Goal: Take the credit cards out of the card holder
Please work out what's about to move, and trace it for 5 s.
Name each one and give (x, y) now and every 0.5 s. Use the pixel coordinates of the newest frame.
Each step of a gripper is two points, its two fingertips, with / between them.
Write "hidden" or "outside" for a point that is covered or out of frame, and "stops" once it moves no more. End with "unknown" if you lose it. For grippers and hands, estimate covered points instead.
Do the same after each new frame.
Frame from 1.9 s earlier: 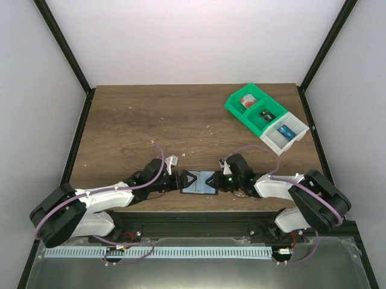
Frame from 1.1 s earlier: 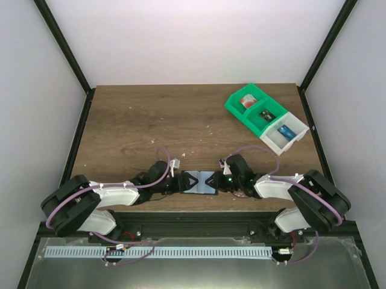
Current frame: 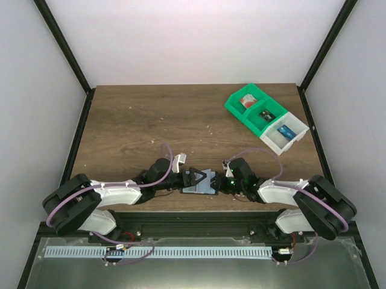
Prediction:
robot's left gripper: (195, 177)/(207, 173) (190, 175)/(203, 172) (186, 180)/(200, 177) (185, 181)/(199, 178) (184, 182)/(198, 179) (185, 184)/(199, 180) stops

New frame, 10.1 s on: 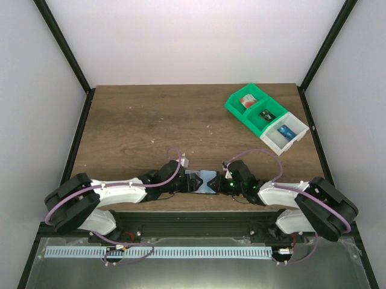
robot's left gripper: (190, 181)/(203, 180) (187, 182)/(201, 180) (186, 182)/(200, 180) (186, 182)/(200, 181) (190, 182)/(203, 181) (196, 183)/(209, 180) (200, 180)/(211, 177) (192, 175)/(205, 172) (185, 178)/(198, 174) (186, 181)/(199, 177) (187, 181)/(200, 177)
robot's right gripper: (207, 183)/(211, 184) (207, 183)/(211, 184) (207, 183)/(211, 184) (207, 183)/(211, 184) (207, 183)/(211, 184) (206, 183)/(210, 184) (207, 183)/(212, 185) (211, 180)/(213, 181) (201, 181)/(201, 181) stops

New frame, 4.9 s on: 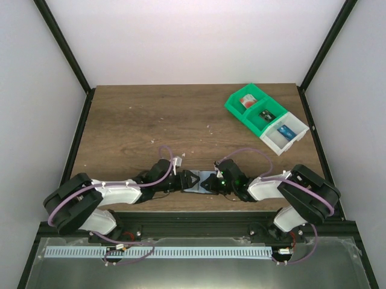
robot's left gripper: (187, 180)/(200, 177) (192, 180)/(206, 178) (196, 178)/(209, 176) (203, 177)/(215, 174) (203, 175)/(216, 173) (185, 174)/(196, 172) (183, 180)/(187, 179) (189, 184)/(189, 184) (186, 187)/(186, 187) stops
robot's right gripper: (201, 183)/(201, 183) (201, 183)/(201, 183) (203, 184)/(203, 184) (211, 179)/(213, 180) (221, 173)/(224, 174) (219, 176)/(222, 178) (204, 173)/(207, 174) (199, 177)/(202, 178) (197, 180)/(200, 180) stops

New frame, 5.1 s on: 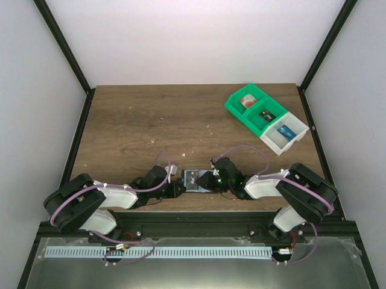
black VIP credit card: (192, 180) (191, 179) (193, 179) (195, 179) (199, 179) (203, 178) (207, 175) (199, 185) (197, 191) (196, 176) (196, 166)
robot's left gripper: (186, 187)/(186, 187) (187, 187)/(187, 187) (187, 187)/(187, 187) (187, 187)/(187, 187) (187, 187)/(187, 187) (187, 187)/(187, 187) (183, 179)/(192, 179) (185, 174)/(189, 180) (189, 183)/(189, 183) (185, 168)/(185, 168) (186, 161)/(186, 161)
robot's right gripper: (196, 180)/(199, 181) (196, 180)/(197, 180) (198, 180)/(198, 180) (200, 180)/(200, 180) (203, 179)/(203, 179) (209, 177)/(209, 177) (212, 176)/(212, 176) (206, 185)/(206, 185) (205, 190)/(205, 190) (210, 182)/(210, 182) (205, 171)/(205, 171)

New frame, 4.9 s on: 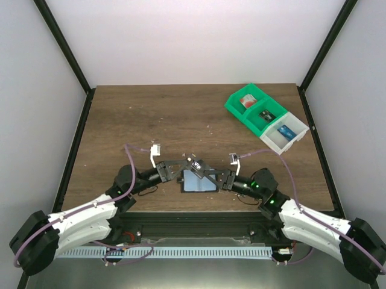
black VIP credit card: (197, 166) (195, 163) (216, 147) (238, 131) (259, 115) (265, 113) (266, 114) (266, 114) (267, 115) (267, 116) hidden
robot's left gripper: (186, 160)/(186, 160) (184, 160)/(184, 160) (174, 160)/(181, 160) (165, 150)/(181, 158) (157, 152)/(175, 162) (153, 151)/(172, 161) (153, 151)/(171, 161) (153, 152)/(172, 161) (152, 152)/(171, 161) (153, 152)/(172, 161) (159, 155)/(176, 163)
robot's right gripper: (205, 171)/(206, 172) (205, 167)/(205, 167) (215, 137)/(215, 137) (242, 118)/(242, 118) (265, 117)/(265, 117) (271, 110)/(271, 110) (271, 111)/(271, 111) (274, 111)/(274, 111) (276, 109)/(277, 111) (276, 104)/(280, 109) (270, 105)/(273, 109)

